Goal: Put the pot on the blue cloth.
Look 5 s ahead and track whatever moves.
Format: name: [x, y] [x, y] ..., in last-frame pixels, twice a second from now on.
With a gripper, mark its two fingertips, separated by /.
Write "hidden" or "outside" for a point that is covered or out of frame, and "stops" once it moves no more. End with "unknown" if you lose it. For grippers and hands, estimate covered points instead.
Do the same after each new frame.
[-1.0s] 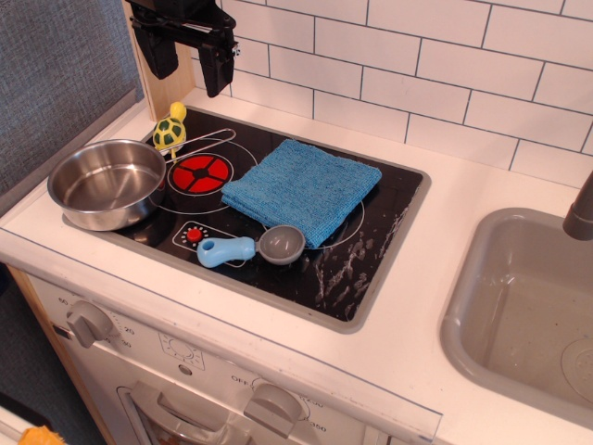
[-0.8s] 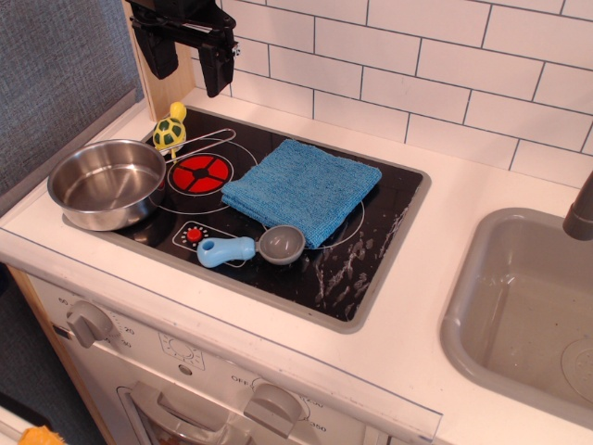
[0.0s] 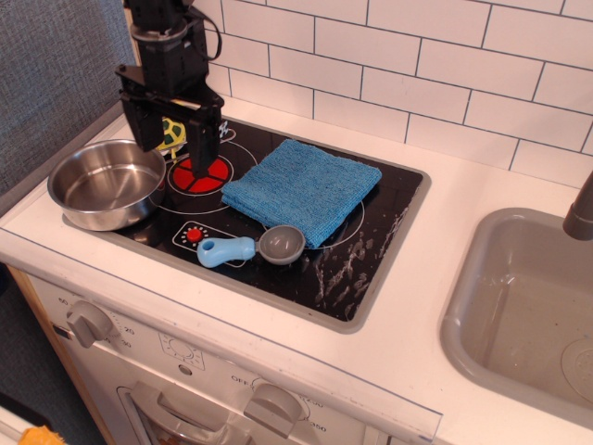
steel pot with wire handle: [109, 184] [112, 183] [117, 183] [129, 173] [133, 171] [138, 133] [237, 108] [305, 150] [322, 164] stops
black robot gripper: [150, 147]/[201, 172] [151, 169]/[192, 187] [155, 191]/[180, 203] [159, 192]/[178, 202] [159, 195]/[175, 203] [170, 159]/[185, 167] [266, 135]/[280, 143] [331, 181]/[343, 188] [331, 197]/[353, 223] [307, 174]/[351, 211] [283, 145]/[336, 178]

